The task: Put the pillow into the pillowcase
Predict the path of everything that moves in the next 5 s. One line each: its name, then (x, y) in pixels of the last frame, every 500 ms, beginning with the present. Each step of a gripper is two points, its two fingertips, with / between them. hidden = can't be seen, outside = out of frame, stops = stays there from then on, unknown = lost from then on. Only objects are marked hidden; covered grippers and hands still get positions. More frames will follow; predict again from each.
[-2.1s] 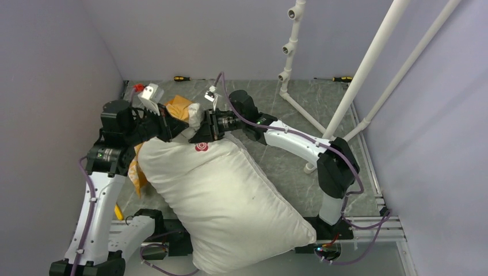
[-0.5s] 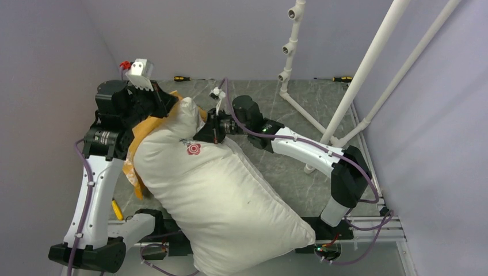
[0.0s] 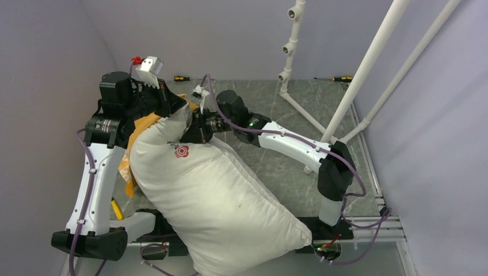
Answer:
robot's left gripper: (186, 101)/(186, 101) (189, 117)/(189, 117) (180, 127)/(180, 127) (179, 126)/(179, 126) (178, 124)/(178, 124) (173, 109)/(173, 109) (176, 104)/(176, 104) (188, 115)/(188, 115) (179, 124)/(179, 124) (179, 124)/(179, 124) (171, 110)/(171, 110)
robot's right gripper: (181, 142)/(181, 141) (191, 134)/(192, 133) (207, 142)/(219, 135) (190, 132)/(201, 123) (183, 125)/(186, 121) (177, 136)/(178, 136) (169, 149)/(169, 149) (172, 149)/(173, 148) (192, 145)/(205, 134) (184, 132)/(198, 121) (185, 133)/(185, 132)

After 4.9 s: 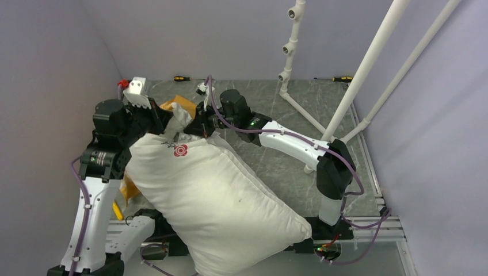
white pillow: (212, 196) (210, 195) (212, 195) (221, 194) (230, 193) (232, 197) (232, 195) (231, 187) (234, 176) (232, 175) (230, 175)
orange pillowcase: (153, 145) (148, 143) (149, 144) (165, 137) (174, 128) (177, 125) (176, 126) (176, 124) (179, 116) stops
robot's left gripper: (173, 113)/(173, 113) (181, 100)/(181, 100) (188, 116)/(188, 116) (207, 110)/(207, 110) (240, 115)/(240, 115) (226, 129)/(226, 129) (229, 126)/(229, 126) (184, 109)/(206, 109) (141, 155)/(164, 146) (159, 152)/(159, 152) (162, 151)/(162, 151)
robot's right gripper: (185, 132)/(185, 131) (180, 136)/(180, 136) (187, 123)/(187, 123) (210, 114)/(210, 114) (226, 116)/(226, 117) (229, 113)/(230, 115) (241, 120)/(256, 121) (213, 165)/(223, 163) (235, 127)/(251, 130) (266, 160)/(280, 162) (275, 209)/(286, 219)

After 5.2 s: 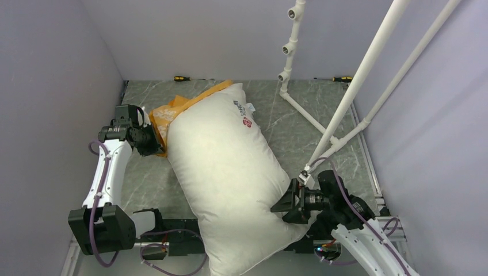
white pillow: (230, 175) (224, 148) (222, 132) (224, 133) (224, 133) (225, 130) (228, 121) (238, 127) (242, 131) (241, 134) (239, 139)
orange pillowcase: (179, 116) (163, 107) (154, 104) (154, 108) (153, 109) (153, 111) (151, 117) (156, 130) (157, 134) (156, 136) (154, 140)
robot's left gripper: (163, 151)/(163, 151) (170, 149)/(170, 149) (163, 153)/(176, 144) (143, 143)/(153, 135) (157, 140)/(157, 140) (164, 147)/(164, 147) (189, 149)/(189, 149) (219, 156)/(224, 155) (179, 124)/(199, 120) (149, 107)/(165, 97) (151, 92)/(163, 84)
robot's right gripper: (271, 209)/(282, 219) (256, 179)/(257, 180) (269, 119)/(283, 125) (261, 122)/(276, 127) (272, 162)/(289, 168) (265, 170)/(266, 170) (264, 140)/(264, 140) (279, 142)/(293, 147) (260, 113)/(277, 115) (206, 94)/(221, 94) (206, 125)/(210, 124)

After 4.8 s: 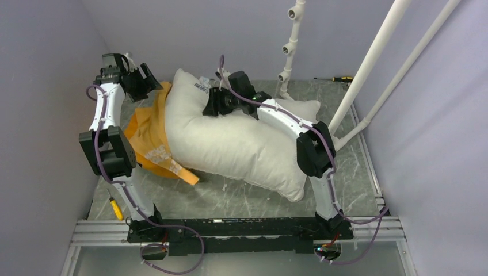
white pillow: (239, 137) (239, 142) (239, 143) (239, 143) (239, 143) (239, 142) (239, 138) (239, 137) (238, 138) (236, 142) (233, 154)
orange pillowcase: (154, 138) (154, 143) (153, 142) (153, 142) (154, 143) (154, 142) (152, 141) (151, 140) (151, 141) (149, 144) (146, 150)
robot's left gripper: (149, 97)/(163, 88) (160, 94)/(174, 89) (155, 80)/(172, 80) (158, 85)/(175, 87) (150, 86)/(161, 86) (154, 88)/(154, 88) (159, 86)/(159, 86) (161, 87)/(161, 87) (161, 89)/(161, 89) (160, 89)/(160, 89) (158, 83)/(158, 83)
robot's right gripper: (204, 115)/(211, 114) (205, 127)/(209, 125) (205, 127)/(208, 126) (204, 127)/(208, 125) (204, 127)/(208, 126) (202, 127)/(209, 125) (198, 112)/(215, 107) (196, 94)/(213, 91) (185, 79)/(201, 78) (190, 99)/(190, 99) (180, 127)/(180, 127)

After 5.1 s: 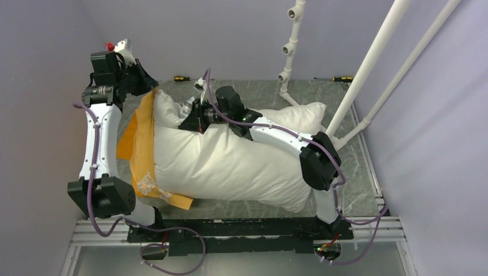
orange pillowcase: (145, 151) (146, 152) (145, 153) (146, 151) (146, 150) (146, 152) (153, 154) (154, 148) stops
robot's left gripper: (158, 83)/(158, 83) (182, 92)/(182, 92) (167, 86)/(178, 86) (148, 101)/(164, 98) (159, 94)/(159, 94) (163, 93)/(163, 93) (196, 97)/(196, 97) (210, 101)/(210, 101) (185, 135)/(200, 134) (160, 111)/(180, 111) (163, 103)/(163, 103)
robot's right gripper: (180, 128)/(180, 128) (177, 125)/(177, 125) (185, 116)/(185, 116) (184, 119)/(185, 119) (184, 120)/(184, 120) (181, 122)/(182, 122) (180, 116)/(180, 116) (187, 100)/(187, 100) (193, 105)/(193, 105) stops

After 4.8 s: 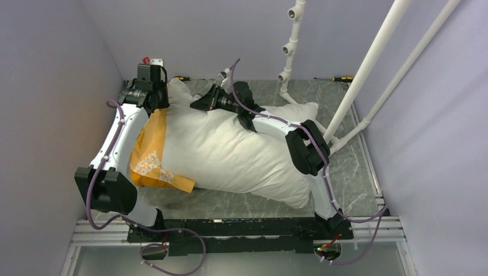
white pillow: (237, 149) (236, 153) (235, 156) (235, 159) (237, 153) (238, 150) (237, 157) stops
orange pillowcase: (154, 147) (152, 150) (149, 154) (149, 156) (151, 152) (156, 149) (156, 159) (153, 165) stops
robot's left gripper: (158, 103)/(164, 102) (162, 93)/(162, 93) (164, 92)/(164, 92) (169, 93)/(169, 93) (181, 98)/(181, 98) (188, 100)/(188, 100) (174, 138)/(174, 138) (161, 142)/(161, 142) (169, 135)/(169, 135) (176, 128)/(176, 128) (179, 138)/(179, 138)
robot's right gripper: (191, 106)/(192, 107) (189, 109)/(190, 110) (188, 122)/(188, 122) (187, 132)/(187, 132) (182, 119)/(183, 119) (192, 95)/(192, 96) (199, 120)/(210, 118) (169, 122)/(173, 119) (160, 137)/(161, 137) (157, 117)/(157, 117) (193, 63)/(195, 63)

